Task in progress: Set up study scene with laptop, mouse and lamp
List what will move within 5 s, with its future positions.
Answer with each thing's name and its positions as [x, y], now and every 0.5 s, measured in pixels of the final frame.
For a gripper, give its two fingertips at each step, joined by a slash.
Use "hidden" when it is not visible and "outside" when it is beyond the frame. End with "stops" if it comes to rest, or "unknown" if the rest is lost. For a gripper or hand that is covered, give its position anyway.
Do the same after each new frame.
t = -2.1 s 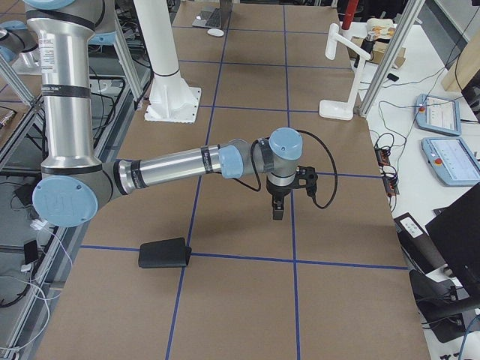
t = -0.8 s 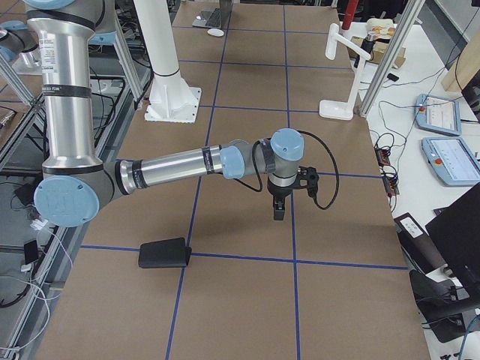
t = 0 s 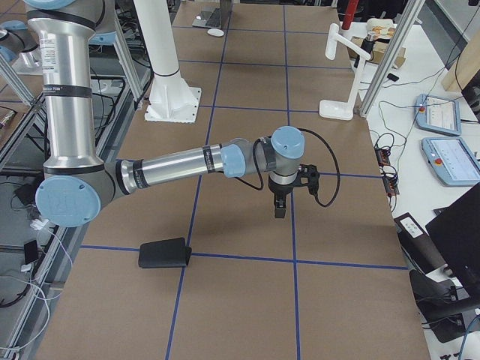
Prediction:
grey laptop: [215, 16] [215, 16] [215, 16] [215, 16] [215, 16] [215, 16] [215, 16] [215, 16] [221, 14] [229, 11] [246, 5]
robot's right gripper: [277, 192]/[278, 215] [279, 188]/[281, 211] [281, 189]/[284, 211] [280, 189]/[284, 211] [279, 189]/[284, 211] [279, 189]/[284, 211] [279, 186]/[283, 208] stops

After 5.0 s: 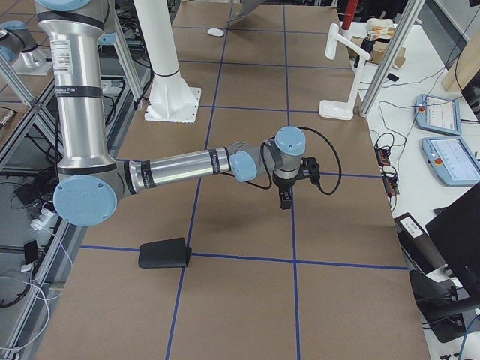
grey laptop: [247, 5] [259, 21] [270, 36] [282, 52] [282, 71] [280, 90] [281, 102] [283, 104] [285, 103] stops
robot's left gripper: outside outside outside [287, 12]/[287, 11] [290, 41]/[291, 41] [293, 59]/[294, 58] [300, 69]/[301, 68] [302, 72]/[303, 72] [303, 72]/[303, 72] [296, 69]/[309, 67] [282, 49]/[299, 47]

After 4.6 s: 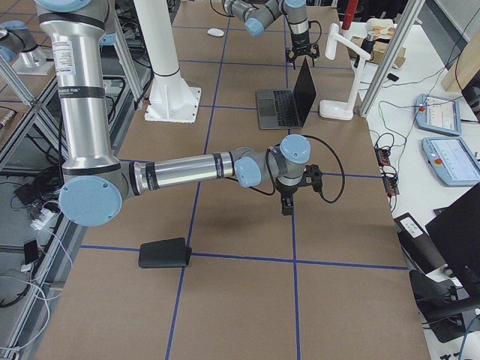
robot's left gripper: [294, 66]/[310, 64] [279, 45]/[295, 44] [267, 31]/[277, 35] [269, 26]/[276, 32] [270, 26]/[276, 32] [270, 26]/[277, 31] [270, 26]/[277, 32] [271, 27]/[278, 32] [272, 28]/[280, 33] stops
robot's right gripper: [281, 190]/[285, 212] [280, 189]/[284, 210] [261, 203]/[266, 225] [229, 210]/[232, 234] [207, 218]/[209, 241] [197, 230]/[203, 252] [193, 232]/[203, 253] [192, 233]/[204, 253] [192, 231]/[204, 251] [187, 232]/[199, 252] [185, 232]/[198, 251]

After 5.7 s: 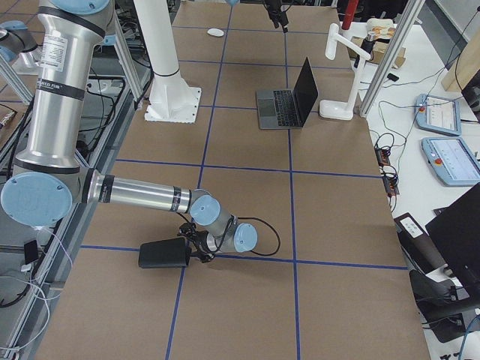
robot's right gripper: [180, 234]/[192, 253] [179, 231]/[191, 250] [175, 234]/[187, 252] [169, 237]/[181, 256] [174, 233]/[186, 252] [171, 234]/[183, 253] [168, 236]/[181, 254] [170, 236]/[183, 253] [168, 238]/[181, 255] stops

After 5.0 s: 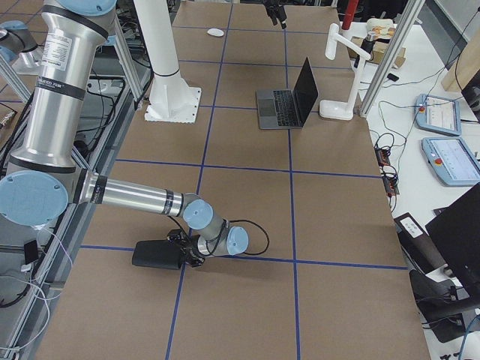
black mouse pad: [157, 254] [157, 254] [157, 254] [157, 254] [157, 254] [157, 254] [158, 253] [159, 250] [170, 239] [194, 220] [223, 204]
robot's right gripper: [167, 241]/[181, 258] [165, 242]/[178, 260] [162, 241]/[174, 260] [162, 238]/[174, 257] [165, 233]/[176, 252] [166, 231]/[176, 250] [166, 236]/[171, 246] [168, 241]/[168, 241] [175, 224]/[175, 224] [202, 203]/[202, 203] [238, 177]/[238, 177]

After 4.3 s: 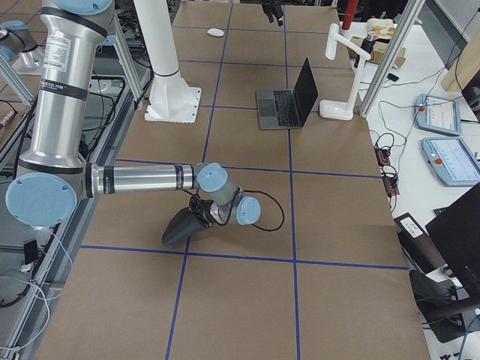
black mouse pad: [184, 227] [213, 210] [242, 193] [259, 179] [264, 169] [269, 160] [272, 155] stops
robot's right gripper: [189, 211]/[189, 211] [227, 184]/[227, 185] [251, 169]/[251, 169] [261, 159]/[261, 160] [266, 149]/[266, 149] [273, 139]/[273, 139] [278, 136]/[278, 136] [281, 129]/[282, 136] [285, 116]/[286, 133] [292, 110]/[292, 128] [296, 119]/[297, 139]

